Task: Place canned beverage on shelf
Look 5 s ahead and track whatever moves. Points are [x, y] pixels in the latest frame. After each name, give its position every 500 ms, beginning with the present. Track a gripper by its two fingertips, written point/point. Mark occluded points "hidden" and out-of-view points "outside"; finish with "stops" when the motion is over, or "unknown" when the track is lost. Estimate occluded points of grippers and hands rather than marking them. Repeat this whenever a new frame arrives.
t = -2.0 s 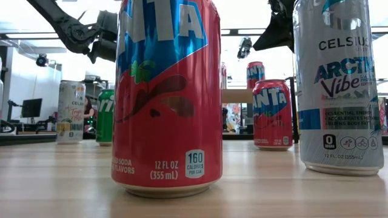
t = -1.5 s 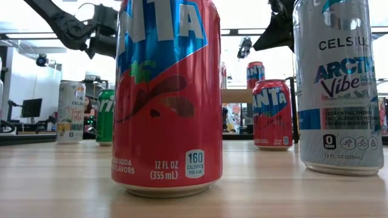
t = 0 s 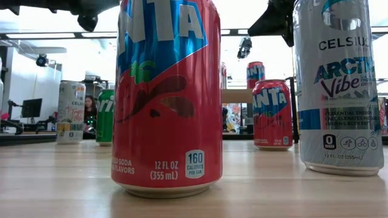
robot's left gripper: [123, 5]/[123, 5] [113, 8]/[113, 8] [115, 5]/[115, 5] [114, 2]/[114, 2] outside stops
robot's right gripper: [249, 33]/[249, 34] [245, 18]/[246, 19] [240, 29]/[240, 29] [256, 42]/[256, 42] [303, 36]/[302, 37] [311, 38]/[310, 39] [305, 36]/[297, 45] [328, 28]/[312, 44] [342, 46]/[320, 59] [339, 58]/[316, 67] [333, 49]/[312, 58]

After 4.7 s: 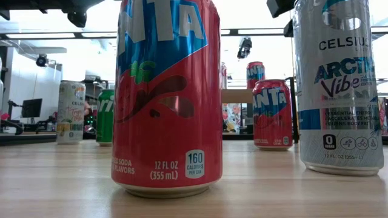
slim white Celsius can: hidden hidden hidden hidden hidden [255, 18] [229, 7] [214, 9] [210, 13] [207, 12] [205, 10]
robot's left gripper: outside outside outside outside outside outside [157, 0]/outside [187, 15]/[188, 6] [201, 43]/[203, 40] [207, 51]/[208, 50] [207, 47]/[209, 44]
robot's right gripper: [336, 50]/[315, 61] [334, 52]/[313, 61] [339, 81]/[314, 86] [336, 89]/[318, 91] [324, 56]/[312, 58] [268, 10]/[266, 12] outside/[225, 0] [213, 15]/[214, 15] [209, 26]/[210, 25] [205, 22]/[207, 23] [207, 3]/[210, 8]

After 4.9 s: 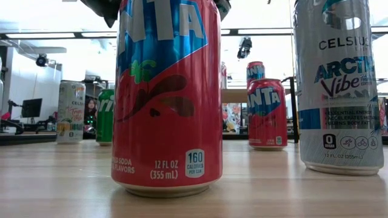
robot's left gripper: [207, 51]/[209, 48] [201, 27]/[201, 21] outside outside outside outside [208, 7]/outside [183, 16]/[183, 5] [160, 11]/outside [147, 11]/outside [150, 13]/[148, 1]
robot's right gripper: [205, 10]/[209, 14] outside outside outside outside outside outside outside [190, 2]/[197, 10] [188, 26]/[197, 33] [188, 38]/[197, 43]

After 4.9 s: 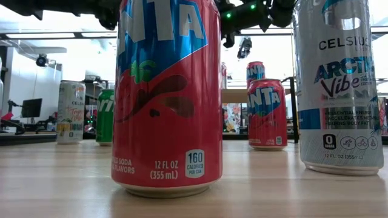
robot's left gripper: [150, 13]/[147, 0] [150, 15]/[149, 4] [150, 15]/[149, 4] [150, 15]/[149, 4] [150, 15]/[149, 4] [150, 14]/[149, 3] [150, 15]/[149, 2] [150, 15]/[149, 2] [150, 14]/[149, 2] [150, 15]/[149, 3] [153, 18]/[152, 7]
robot's right gripper: [187, 34]/[197, 39] [188, 41]/[198, 45] [189, 43]/[199, 47] [189, 45]/[200, 48] [188, 44]/[200, 48] [188, 43]/[201, 47] [186, 27]/[199, 31] [188, 11]/[197, 15] [208, 45]/[210, 45] [204, 52]/[204, 52] [203, 54]/[203, 54]

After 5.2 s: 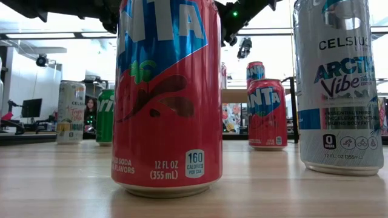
robot's right gripper: [199, 54]/[199, 54] [197, 51]/[197, 51] [198, 51]/[198, 51] [199, 52]/[199, 52] [206, 60]/[206, 60] [203, 61]/[203, 61] [202, 65]/[202, 65] [189, 57]/[190, 57] [192, 60]/[192, 60] [194, 65]/[194, 65] [199, 67]/[199, 67]

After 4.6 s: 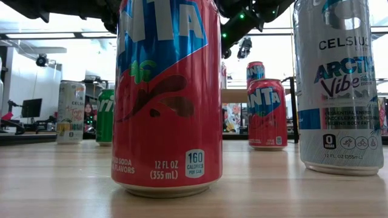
robot's left gripper: [155, 17]/[155, 6] [155, 17]/[155, 6] [155, 17]/[155, 6] [155, 17]/[155, 6] [155, 17]/[155, 6] [155, 17]/[155, 5] [155, 18]/[155, 5] [156, 14]/outside [155, 6]/outside [166, 5]/outside [180, 10]/outside
robot's right gripper: [196, 68]/[196, 68] [199, 67]/[199, 67] [200, 68]/[200, 68] [200, 68]/[200, 68] [199, 61]/[199, 61] [195, 44]/[195, 44] [196, 41]/[196, 41] [202, 42]/[202, 42] [217, 37]/[217, 37] [250, 47]/[250, 47] [282, 58]/[282, 58]

